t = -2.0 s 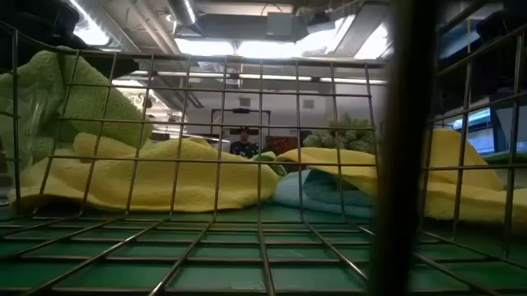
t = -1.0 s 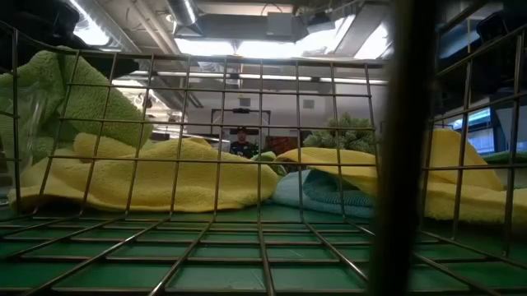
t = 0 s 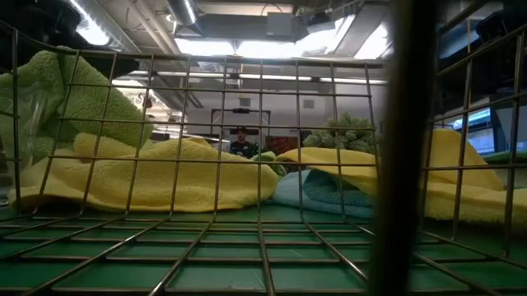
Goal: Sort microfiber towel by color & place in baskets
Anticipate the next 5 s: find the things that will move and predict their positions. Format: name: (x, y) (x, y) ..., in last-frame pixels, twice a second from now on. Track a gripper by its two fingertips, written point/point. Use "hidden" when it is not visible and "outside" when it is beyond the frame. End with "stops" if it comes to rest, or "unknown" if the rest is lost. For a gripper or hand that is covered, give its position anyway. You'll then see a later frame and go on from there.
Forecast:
lime green towel: (70, 111) (70, 111) (70, 111) (70, 111) (70, 111) (70, 112) (70, 113) (70, 117) (89, 103) (158, 70) (187, 63)
left gripper: (137, 66)/(115, 76) (140, 45)/(127, 40) (132, 42)/(118, 44) (118, 58)/(85, 67) (101, 69)/(46, 63) (88, 73)/(32, 66) (76, 76)/(29, 72) (76, 76)/(43, 77) (97, 48)/(82, 48) (158, 14)/(146, 14) (187, 5)/(176, 6)

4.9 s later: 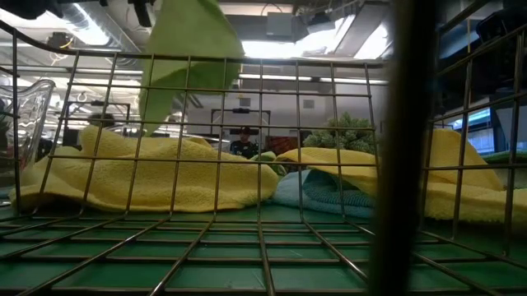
lime green towel: (188, 58) (185, 78) (184, 110) (168, 141) (165, 150) stops
pale green towel: (506, 162) (506, 162) (506, 162) (506, 162) (506, 162) (506, 162) (506, 162) (506, 162) (506, 159) (498, 149) (486, 138)
left gripper: (184, 0)/(173, 0) (192, 18)/(184, 21) (193, 60)/(186, 64) (173, 112)/(165, 115) (161, 124)/(151, 127) (171, 113)/(143, 117) (180, 102)/(135, 107) (183, 99)/(133, 104) (183, 99)/(133, 104) (188, 83)/(150, 90) (195, 61)/(172, 70)
right gripper: (422, 92)/(441, 103) (422, 92)/(441, 103) (422, 92)/(441, 103) (422, 92)/(441, 103) (422, 92)/(441, 103) (425, 93)/(446, 103) (427, 94)/(452, 103) (449, 119)/(489, 127) (472, 149)/(499, 151) (464, 136)/(483, 137) (447, 109)/(462, 110)

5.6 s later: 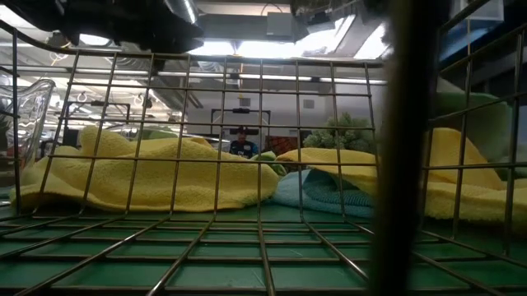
pale green towel: (471, 123) (389, 96) (306, 69) (301, 86) (319, 74) (324, 78) (314, 77) (303, 76) (265, 46) (221, 52) (191, 82)
left gripper: (203, 33)/(201, 45) (220, 28)/(207, 45) (236, 23)/(213, 45) (268, 4)/(236, 43) (292, 4)/(280, 15) (292, 4)/(282, 13) (288, 2)/(279, 7) (284, 0)/(276, 0) outside outside (178, 26)/(171, 36)
right gripper: (424, 74)/(435, 76) (359, 43)/(370, 44) (294, 12)/(306, 13) (284, 0)/(296, 0) (301, 0)/(313, 0) outside outside outside outside outside (380, 72)/(403, 76)

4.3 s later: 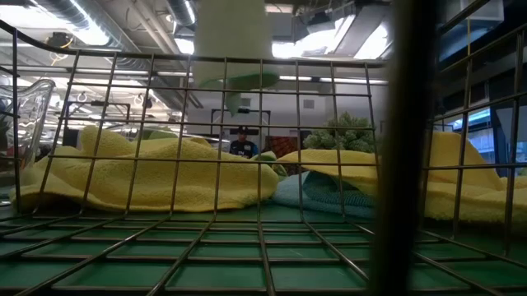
pale green towel: (233, 39) (203, 70) (175, 94) (159, 91) (165, 102) (161, 116) (157, 131) (156, 135) (156, 134) (155, 131) (155, 129)
left gripper: outside outside (174, 23)/(167, 34) (162, 15)/(153, 25) (168, 41)/(156, 48) (160, 78)/(148, 83) (161, 109)/(145, 112) (164, 117)/(139, 120) (170, 109)/(149, 110) (177, 98)/(162, 97) (183, 87)/(175, 85)
right gripper: outside outside (379, 73)/(403, 76) (375, 74)/(399, 77) (375, 74)/(399, 77) (375, 74)/(399, 77) (375, 74)/(399, 77) (375, 74)/(399, 77) (386, 74)/(410, 79) (400, 74)/(424, 80) (413, 74)/(438, 82)

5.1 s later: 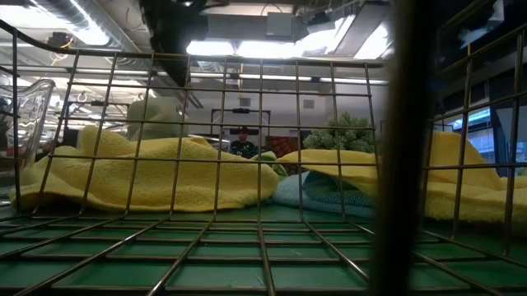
light blue towel with teal trim: hidden hidden hidden hidden hidden hidden hidden (469, 29) (391, 45) (231, 74) (215, 85)
left gripper: (184, 85)/(178, 82) (192, 74)/(185, 72) (200, 64)/(192, 62) (206, 56)/(198, 54) (206, 56)/(198, 54) (204, 57)/(196, 55) (194, 60)/(186, 59) (184, 64)/(176, 62) (184, 64)/(176, 62) outside outside

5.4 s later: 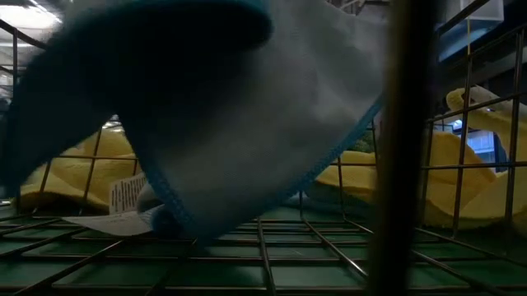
light blue towel with teal trim: (202, 95) (184, 81) (186, 125) (194, 160) stops
right gripper: outside outside outside outside outside outside (420, 70)/(445, 78) (420, 85)/(441, 95) stops

